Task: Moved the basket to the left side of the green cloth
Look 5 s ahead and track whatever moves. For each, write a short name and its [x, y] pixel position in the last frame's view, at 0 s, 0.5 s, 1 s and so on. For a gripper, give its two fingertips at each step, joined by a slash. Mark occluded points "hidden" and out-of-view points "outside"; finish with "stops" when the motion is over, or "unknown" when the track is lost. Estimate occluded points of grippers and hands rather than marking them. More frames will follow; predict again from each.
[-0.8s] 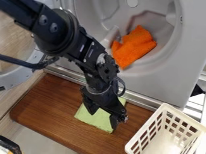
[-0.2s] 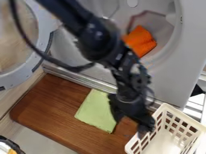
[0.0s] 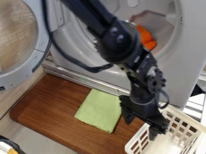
white plastic basket: [167, 136] [167, 136] [167, 136] [149, 127] [119, 111] [102, 105] [84, 100] [66, 95] [63, 96] [64, 97] [66, 99]
black robot gripper: [128, 124]/[152, 140] [130, 133]/[145, 143] [132, 138]/[141, 145] [115, 128]/[122, 133] [85, 110]/[91, 114] [70, 105]/[76, 109] [55, 99]/[61, 104] [40, 94]/[46, 98] [38, 91]/[52, 98] [41, 89]/[61, 100] [43, 88]/[63, 100]

